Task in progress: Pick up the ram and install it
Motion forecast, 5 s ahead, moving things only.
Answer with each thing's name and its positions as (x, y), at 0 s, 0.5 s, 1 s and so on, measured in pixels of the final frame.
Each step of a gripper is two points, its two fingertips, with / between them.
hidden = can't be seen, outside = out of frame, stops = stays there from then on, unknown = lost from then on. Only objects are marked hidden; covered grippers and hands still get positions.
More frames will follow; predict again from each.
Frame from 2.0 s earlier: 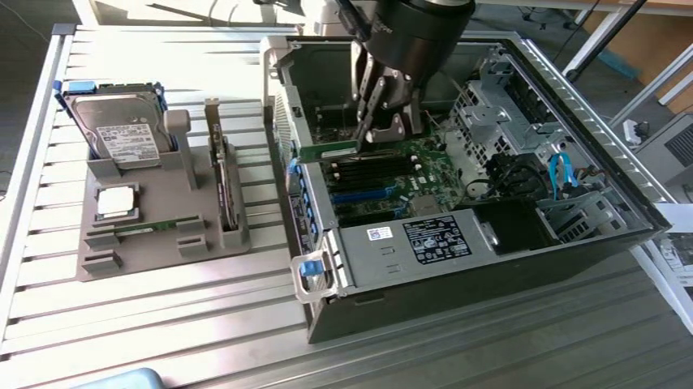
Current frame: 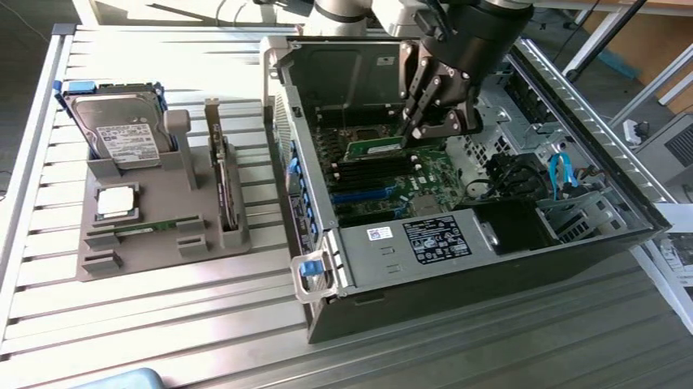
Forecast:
green RAM stick: (398, 145) (408, 143) (417, 142) (425, 141) (435, 140) (444, 140) (452, 139) (461, 138) (473, 137) (479, 137) (482, 136)
black two-finger gripper: (404, 146)/(403, 140) (413, 145)/(412, 139) (423, 144)/(422, 138) (430, 143)/(429, 138) (439, 143)/(438, 137) (449, 142)/(448, 136) (458, 141)/(457, 136) (466, 141)/(465, 135) (478, 140)/(477, 134) (484, 139)/(483, 133) (487, 138)/(486, 133)

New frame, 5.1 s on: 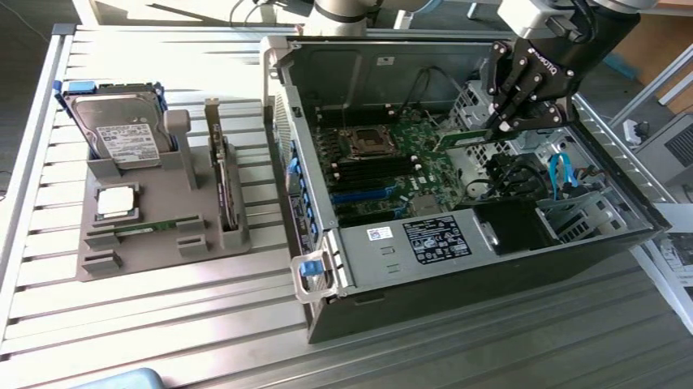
green RAM stick: (482, 136) (481, 135) (478, 131) (474, 126) (468, 120) (465, 119) (462, 119) (459, 121) (457, 123) (455, 125) (453, 128)
black two-finger gripper: (487, 138)/(486, 133) (487, 138)/(485, 132) (483, 133)/(482, 128) (479, 128)/(478, 122) (472, 121)/(471, 117) (469, 120)/(468, 116) (466, 120)/(465, 116) (463, 122)/(462, 118) (461, 125)/(460, 120) (459, 128)/(458, 122) (457, 130)/(456, 124)

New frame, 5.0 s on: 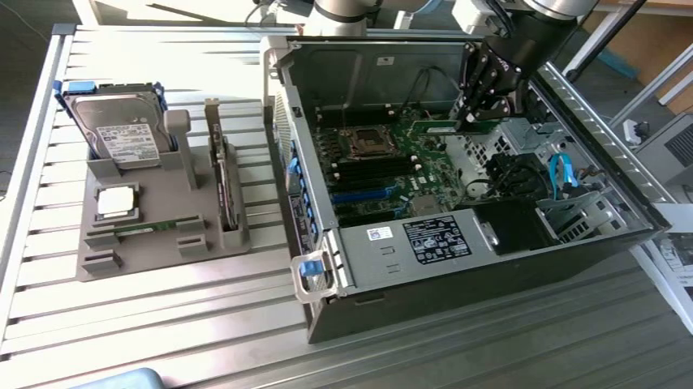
green RAM stick: (453, 128) (449, 129) (446, 131) (441, 132) (432, 135) (421, 138) (416, 142) (410, 146) (405, 150) (400, 153) (397, 154)
black two-finger gripper: (457, 130)/(456, 124) (454, 131)/(453, 126) (450, 133)/(449, 128) (445, 134)/(444, 129) (436, 137)/(435, 132) (426, 140)/(424, 135) (420, 144)/(419, 139) (415, 148)/(414, 143) (410, 151)/(409, 147) (406, 154)/(405, 150) (402, 155)/(401, 151)

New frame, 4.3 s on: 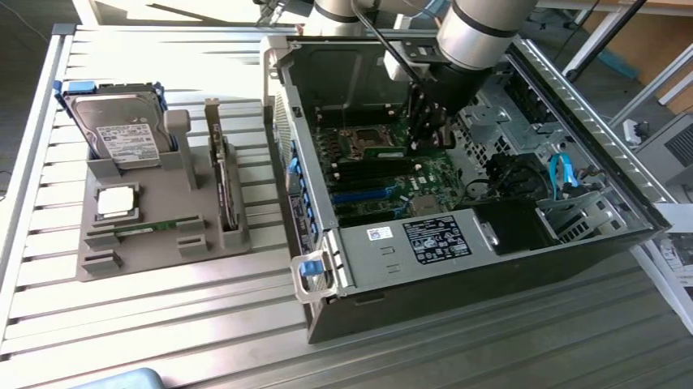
green RAM stick: (402, 152) (398, 154) (395, 155) (392, 156) (388, 158) (386, 159) (384, 160) (383, 161) stops
black two-finger gripper: (407, 153)/(406, 149) (404, 155)/(403, 150) (400, 156)/(399, 152) (397, 157)/(396, 153) (394, 159)/(393, 154) (392, 160)/(391, 155) (390, 161)/(389, 156) (388, 162)/(387, 157) stops

